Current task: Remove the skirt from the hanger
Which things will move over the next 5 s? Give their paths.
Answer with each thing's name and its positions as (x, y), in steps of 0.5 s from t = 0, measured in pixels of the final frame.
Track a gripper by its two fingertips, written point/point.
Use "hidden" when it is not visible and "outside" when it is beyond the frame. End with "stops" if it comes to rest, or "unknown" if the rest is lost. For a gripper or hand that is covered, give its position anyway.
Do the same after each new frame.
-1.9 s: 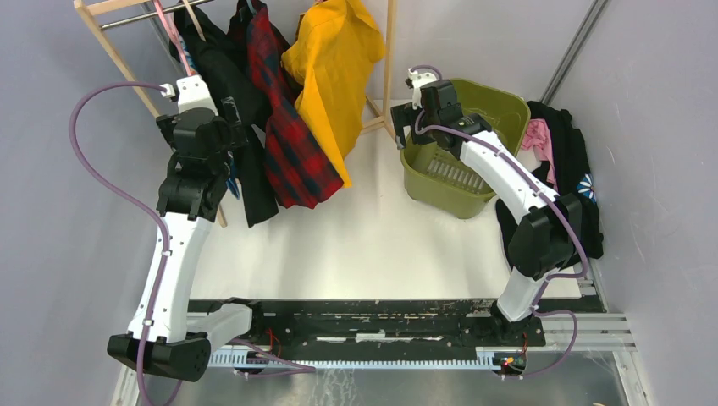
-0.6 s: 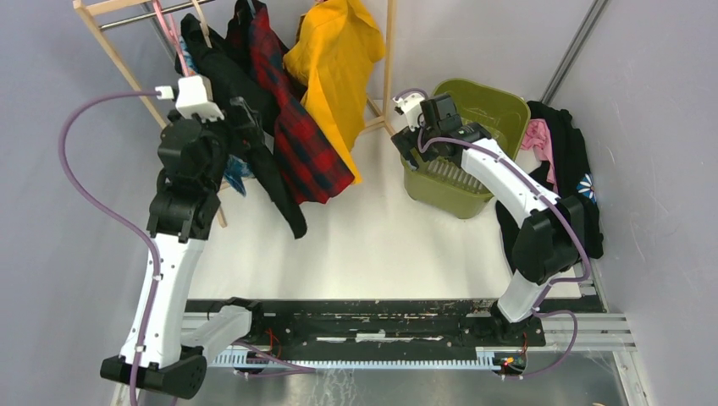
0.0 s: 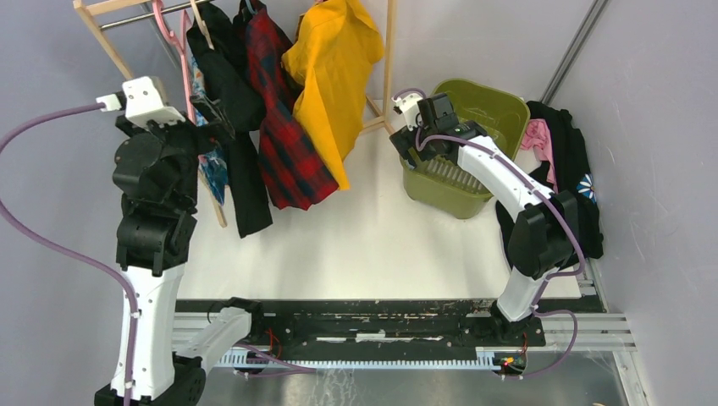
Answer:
blue floral skirt: (206, 129) (213, 129) (211, 128) (213, 128) (210, 126) (209, 120) (207, 121) (206, 123) (206, 122) (207, 121) (203, 107)
green plastic basket: (463, 148) (463, 148) (463, 148) (461, 150) (458, 152) (458, 153) (458, 153) (456, 154) (455, 156) stops
robot's left gripper: (177, 112)/(220, 100) (194, 81)/(236, 73) (172, 80)/(216, 70) (164, 78)/(206, 68) (155, 64)/(193, 55) (175, 90)/(208, 84) (185, 92)/(202, 89) (177, 90)/(193, 85) (171, 76)/(187, 71) (164, 82)/(180, 76) (181, 70)/(181, 70)
robot's right gripper: (406, 161)/(431, 143) (406, 161)/(431, 143) (405, 163)/(430, 145) (403, 164)/(428, 148) (410, 173)/(436, 159) (410, 174)/(435, 160) (410, 174)/(435, 160) (409, 176)/(433, 163) (409, 179)/(432, 166) (408, 184)/(431, 172) (409, 190)/(432, 178)

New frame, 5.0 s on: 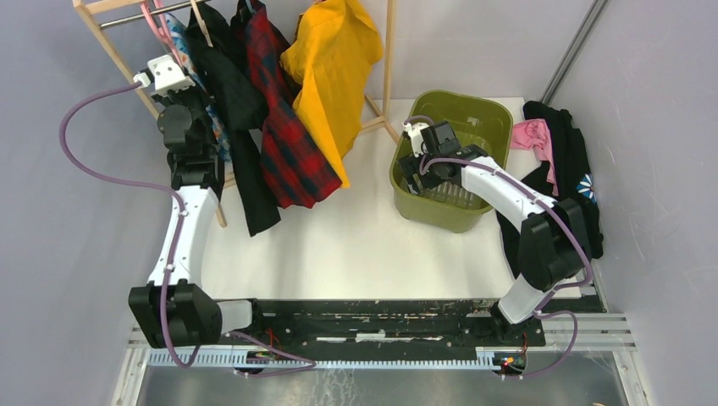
blue floral skirt: (203, 105) (201, 101) (198, 101) (190, 109) (193, 106) (193, 111) (201, 126) (213, 151) (219, 165) (221, 167) (226, 171)
pink hanger: (182, 76) (179, 69) (176, 69) (168, 78) (166, 78) (168, 84) (174, 100) (183, 122) (190, 132) (196, 136) (201, 140)
green plastic basket: (451, 160) (451, 160) (451, 161) (451, 162) (451, 162) (451, 162) (451, 162) (443, 167) (429, 175) stops
robot's left gripper: (181, 69)/(181, 69) (181, 82)/(194, 77) (191, 79)/(191, 79) (179, 89)/(179, 89) (178, 89)/(178, 89) (178, 99)/(178, 99) (190, 120)/(190, 120) (195, 140)/(195, 140) (198, 155)/(198, 155) (204, 157)/(204, 157) (206, 155)/(206, 155)
robot's right gripper: (409, 190)/(432, 178) (409, 190)/(433, 178) (409, 192)/(432, 179) (409, 197)/(432, 185) (409, 199)/(432, 187) (409, 199)/(431, 187) (408, 197)/(430, 185) (381, 190)/(398, 172) (365, 189)/(381, 164) (333, 178)/(340, 161) (285, 215)/(290, 196)

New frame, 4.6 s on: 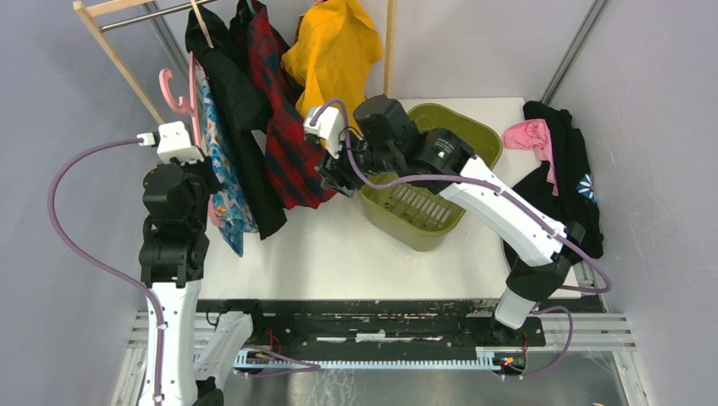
blue floral skirt: (222, 167) (227, 173) (232, 179) (234, 185) (238, 185) (271, 174) (335, 169) (440, 153) (423, 161) (427, 169) (428, 173)
pink hanger: (197, 137) (202, 142) (207, 146) (209, 151) (210, 151) (211, 151) (215, 149) (217, 149) (216, 148) (211, 146) (204, 139)
robot's left gripper: (206, 156)/(206, 156) (208, 155)/(208, 155) (221, 158)/(221, 158) (222, 164)/(222, 164) (222, 165)/(222, 165) (222, 167)/(222, 167) (222, 165)/(222, 165) (223, 163)/(223, 163) (222, 163)/(222, 163) (218, 163)/(218, 163) (209, 155)/(209, 155)
robot's right gripper: (321, 186)/(328, 167) (276, 222)/(281, 203) (255, 234)/(260, 213) (248, 237)/(253, 220) (255, 216)/(255, 216) (321, 148)/(321, 148) (422, 76)/(422, 76) (462, 63)/(462, 63) (419, 135)/(419, 135) (417, 173)/(442, 169) (414, 122)/(444, 121)

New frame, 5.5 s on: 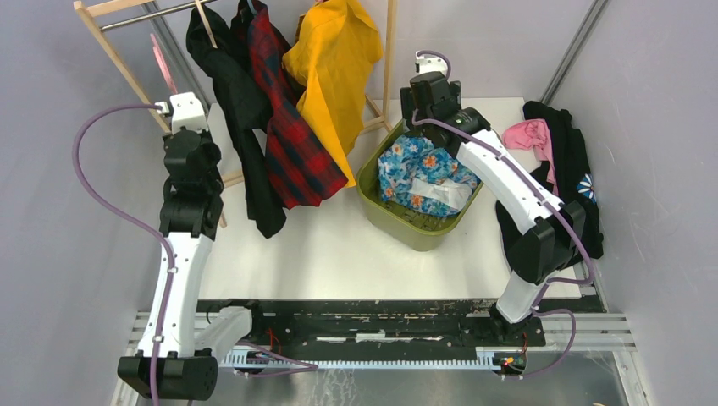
pink hanger: (186, 114) (181, 90) (182, 80) (172, 79) (165, 80) (157, 84) (149, 87) (152, 89) (150, 102) stops
robot's left gripper: (189, 135)/(189, 135) (183, 100)/(183, 100) (186, 90)/(186, 90) (174, 92)/(174, 92) (175, 89)/(175, 89) (166, 101)/(166, 101) (160, 111)/(160, 111) (155, 125)/(180, 115) (138, 133)/(171, 117) (129, 107)/(165, 91) (182, 64)/(212, 56)
robot's right gripper: (415, 118)/(446, 114) (423, 116)/(454, 113) (428, 115)/(458, 112) (432, 117)/(462, 114) (438, 117)/(468, 116) (437, 124)/(466, 123) (436, 128)/(465, 127) (436, 129)/(465, 128) (436, 133)/(464, 132) (440, 132)/(468, 129) (441, 135)/(470, 131)

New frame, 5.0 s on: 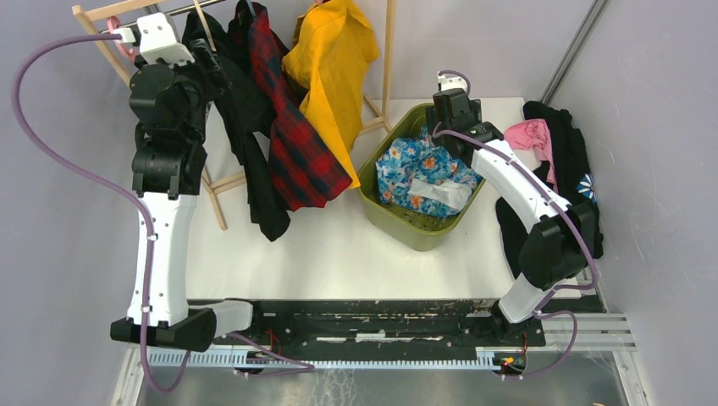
black skirt: (241, 118) (238, 112) (228, 103) (223, 94) (222, 90) (226, 91) (230, 92) (234, 90) (230, 106) (227, 128) (230, 160)
beige wooden hanger: (220, 74) (219, 67) (212, 61) (209, 57) (208, 54) (210, 56) (213, 60) (221, 65) (218, 85) (216, 107) (215, 124)
robot's left gripper: (183, 65)/(213, 56) (204, 82)/(230, 74) (220, 95)/(228, 93) (223, 89)/(223, 88) (217, 84)/(218, 84) (219, 87)/(220, 87) (227, 84)/(228, 84) (232, 78)/(233, 78) (220, 89)/(221, 89) (221, 140)/(222, 140) (211, 150)/(212, 150)
robot's right gripper: (441, 135)/(470, 132) (441, 135)/(469, 131) (442, 136)/(470, 132) (439, 138)/(467, 134) (437, 142)/(464, 138) (433, 147)/(460, 143) (432, 149)/(458, 145) (433, 155)/(459, 150) (433, 155)/(459, 151) (433, 156)/(458, 151) (430, 150)/(454, 143)

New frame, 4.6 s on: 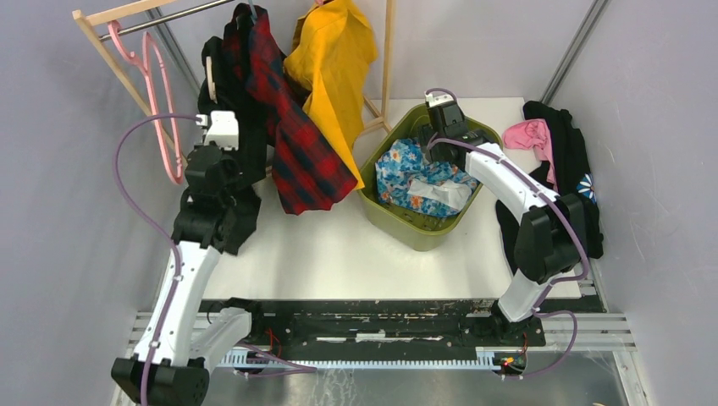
black skirt: (230, 141) (230, 167) (237, 164) (281, 150) (316, 162) (326, 190) (334, 214) (329, 217) (337, 213) (355, 202) (370, 193)
beige wooden hanger: (217, 114) (215, 127) (220, 128) (277, 122) (329, 128) (350, 144) (367, 159) (360, 165) (358, 162) (360, 151) (363, 143)
robot's left gripper: (218, 148)/(219, 148) (210, 159)/(211, 160) (207, 175)/(208, 175) (258, 160)/(259, 161) (307, 184)/(307, 185) (318, 198)/(318, 199) (332, 193)/(332, 194) (325, 194)/(326, 194) (320, 194)/(321, 195) (309, 148)/(326, 169) (336, 158)/(344, 169)
robot's right gripper: (432, 156)/(456, 150) (429, 151)/(453, 143) (428, 151)/(452, 143) (434, 127)/(459, 114) (439, 108)/(467, 85) (409, 141)/(423, 111) (373, 167)/(378, 142) (368, 168)/(372, 150) (375, 175)/(375, 173) (387, 161)/(388, 159) (387, 157)/(387, 155)

